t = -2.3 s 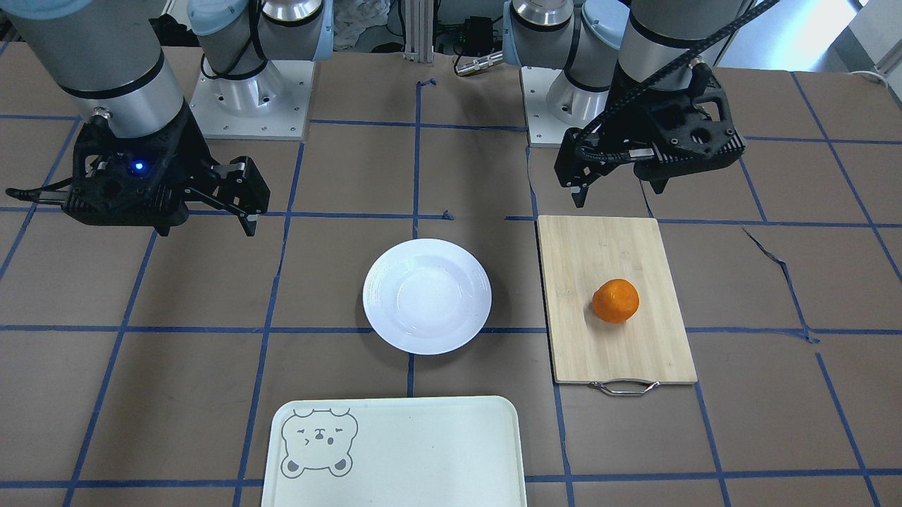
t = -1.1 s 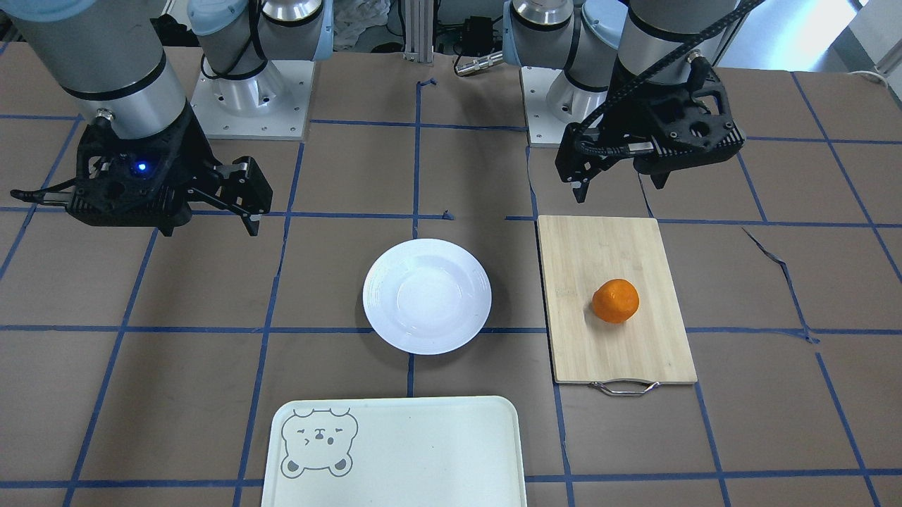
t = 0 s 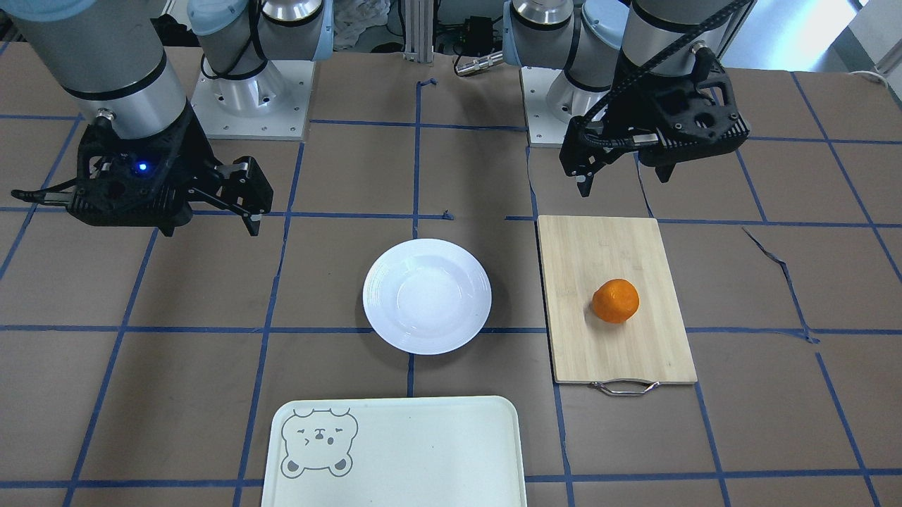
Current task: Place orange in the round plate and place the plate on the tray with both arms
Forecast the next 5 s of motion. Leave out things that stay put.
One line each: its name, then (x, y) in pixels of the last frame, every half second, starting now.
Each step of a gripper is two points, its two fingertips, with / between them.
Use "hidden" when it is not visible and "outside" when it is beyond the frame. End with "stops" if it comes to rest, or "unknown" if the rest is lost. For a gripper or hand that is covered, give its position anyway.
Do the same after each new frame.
orange: (615, 300) (615, 300) (615, 300) (615, 300) (615, 300) (615, 301) (601, 302) (558, 302) (514, 305) (469, 308) (428, 311)
robot's left gripper: (658, 177)/(586, 191) (658, 171)/(586, 185) (644, 179)/(574, 191) (670, 233)/(609, 237) (658, 283)/(606, 283) (644, 302)/(597, 297) (639, 307)/(600, 304) (592, 301)/(553, 309) (492, 290)/(461, 313) (443, 302)/(415, 328) (452, 305)/(415, 335)
robot's right gripper: (254, 230)/(176, 231) (254, 231)/(176, 231) (253, 231)/(175, 231) (253, 231)/(175, 231) (253, 231)/(176, 231) (254, 231)/(176, 232) (255, 233)/(177, 233) (254, 231)/(176, 232) (246, 223)/(166, 222) (227, 194)/(143, 190) (212, 146)/(121, 143)

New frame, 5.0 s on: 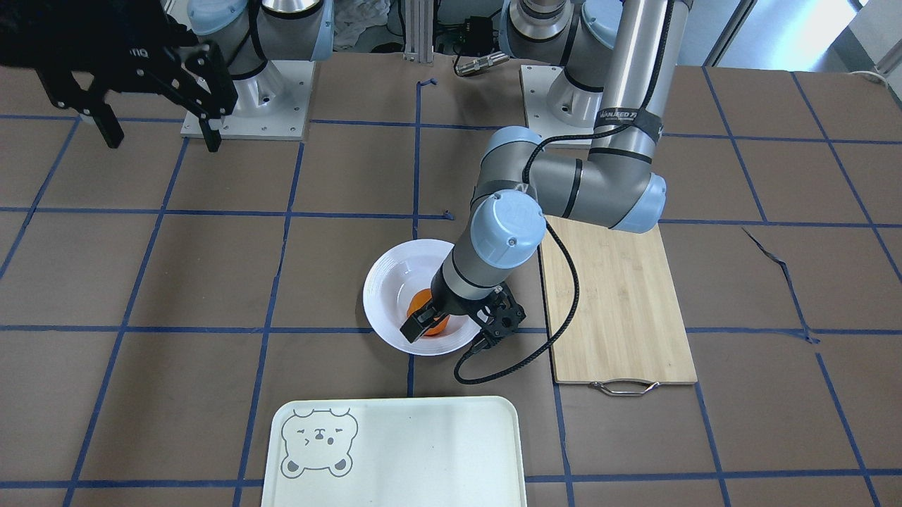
robot's left gripper: (450, 304)/(413, 334) (516, 284)/(468, 310) (603, 218)/(537, 226) (612, 188)/(545, 191) (632, 187)/(565, 189) (646, 180)/(578, 181) stops
robot's right gripper: (214, 152)/(124, 149) (232, 179)/(147, 178) (245, 235)/(171, 235) (318, 260)/(263, 263) (363, 271)/(322, 274) (397, 267)/(362, 274) (407, 277)/(372, 282) (408, 294)/(373, 297) (408, 297)/(375, 299) (406, 298)/(378, 300) (400, 300)/(388, 300)

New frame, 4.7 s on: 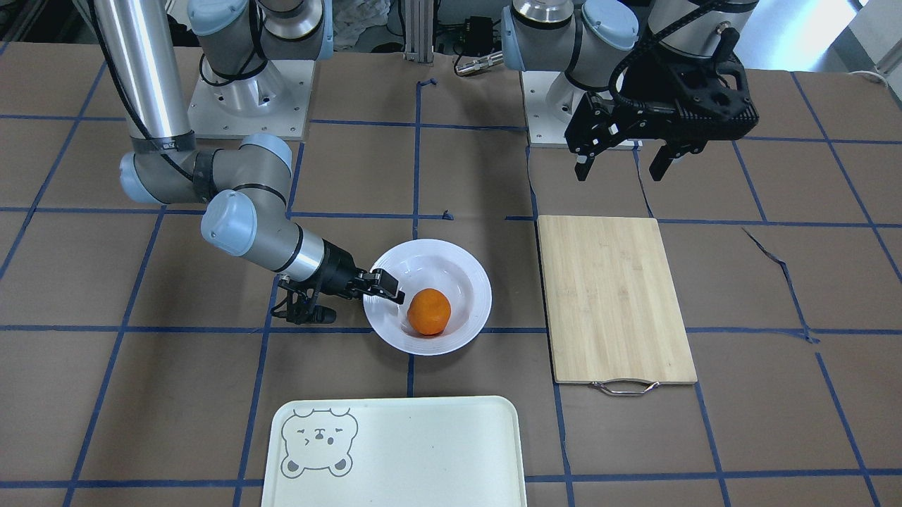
orange: (428, 311) (425, 316) (426, 327) (426, 366) (423, 439) (416, 499) (396, 503) stops
white round plate: (427, 296) (430, 298) (430, 309) (428, 345) (424, 412) (418, 467) (397, 472) stops
robot's right gripper: (405, 299)/(380, 300) (396, 300)/(392, 300) (395, 304)/(393, 304) (392, 330)/(389, 330) (389, 414)/(386, 414) (371, 479)/(368, 479) (353, 481)/(349, 481) (345, 485)/(318, 481) (291, 470)/(238, 465) (243, 350)/(172, 350) (240, 210)/(157, 212)

